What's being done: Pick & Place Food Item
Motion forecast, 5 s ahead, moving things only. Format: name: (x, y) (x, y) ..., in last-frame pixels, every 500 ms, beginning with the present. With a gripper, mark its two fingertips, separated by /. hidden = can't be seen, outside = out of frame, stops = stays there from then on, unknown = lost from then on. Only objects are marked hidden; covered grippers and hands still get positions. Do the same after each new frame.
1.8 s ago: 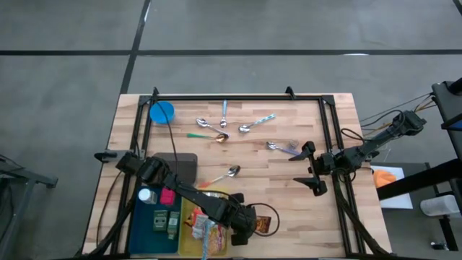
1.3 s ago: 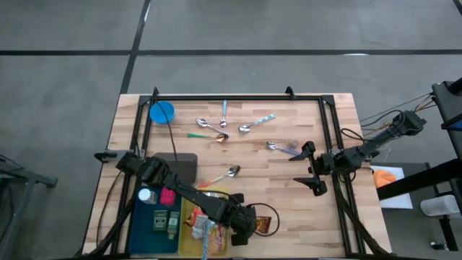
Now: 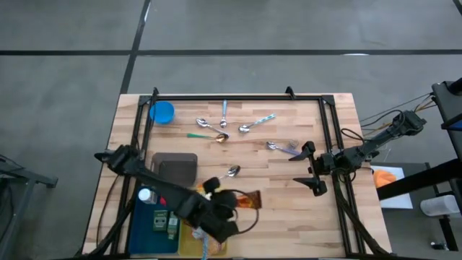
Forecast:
orange-brown snack bar: (246, 200) (209, 196) (180, 213) (165, 219) (162, 219) (159, 219) (157, 221) (157, 224) hidden (152, 235) (152, 235)
robot's left gripper: (234, 199)/(236, 204) (198, 202)/(202, 206) (169, 225)/(174, 227) (144, 239)/(149, 239) (142, 233)/(148, 233) (146, 233)/(151, 233) (145, 234)/(154, 234) (143, 235)/(158, 236) (142, 235)/(158, 236) (154, 228)/(168, 231) (176, 198)/(188, 207)

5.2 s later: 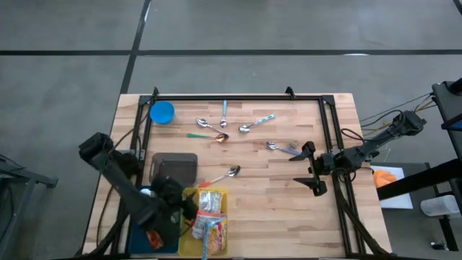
robot's left gripper: (184, 182)/(196, 192) (210, 154)/(219, 167) (225, 128)/(230, 142) (211, 140)/(216, 152) (211, 135)/(213, 148) (212, 136)/(213, 149) (207, 132)/(209, 144) (210, 132)/(211, 144) (209, 133)/(210, 144) (209, 134)/(210, 145) (210, 136)/(210, 141)

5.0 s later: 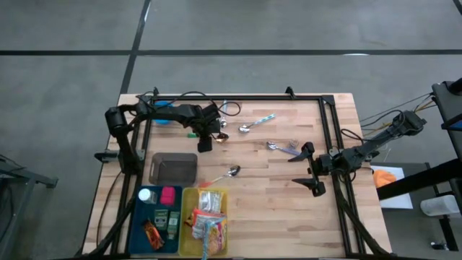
green-handled gold spoon: (209, 136) (209, 139) (209, 139) (209, 139) (209, 139) (209, 139) (209, 141) (209, 142) (208, 138) (203, 131) (185, 138)
robot's left gripper: (210, 136)/(210, 141) (210, 138)/(210, 138) (211, 138)/(211, 141) (211, 137)/(212, 145) (211, 138)/(212, 147) (211, 138)/(212, 147) (211, 141)/(212, 144) (212, 142)/(212, 142) (211, 141)/(211, 141) (207, 129)/(207, 129) (188, 135)/(188, 135)

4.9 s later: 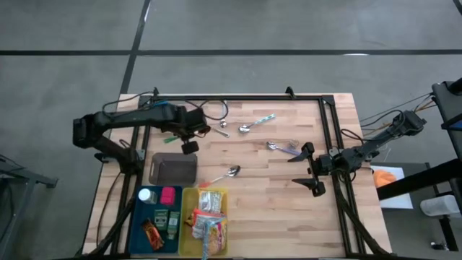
green-handled gold spoon: (188, 134) (173, 150) (170, 161) (173, 166) stops
robot's left gripper: (191, 132)/(191, 132) (178, 149)/(178, 149) (176, 159)/(176, 159) (179, 164)/(179, 164) (179, 167)/(180, 169) (179, 164)/(181, 172) (179, 164)/(181, 171) (198, 147)/(199, 155) (206, 128)/(207, 135) (209, 124)/(210, 131) (213, 123)/(213, 130)

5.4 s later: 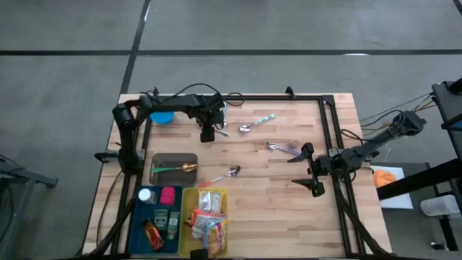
silver spoon: (212, 128) (212, 128) (212, 128) (212, 128) (212, 128) (212, 128) (210, 134) (208, 142) stops
robot's left gripper: (212, 125)/(212, 131) (211, 126)/(212, 132) (209, 129)/(209, 136) (212, 123)/(213, 129) (214, 116)/(220, 120) (211, 123)/(217, 126) (210, 134)/(216, 137) (209, 139)/(214, 142) (207, 137)/(210, 144) (211, 146)/(210, 152) (209, 143)/(208, 150)

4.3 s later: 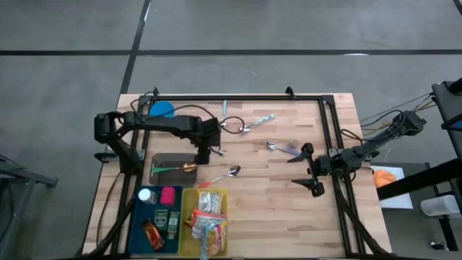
robot's left gripper: (211, 145)/(210, 152) (210, 143)/(209, 149) (208, 143)/(208, 150) (207, 142)/(207, 149) (210, 140)/(210, 147) (207, 145)/(207, 151) (207, 142)/(207, 149) (208, 145)/(208, 146) (208, 146)/(208, 146) (212, 139)/(212, 139) (206, 133)/(206, 134)

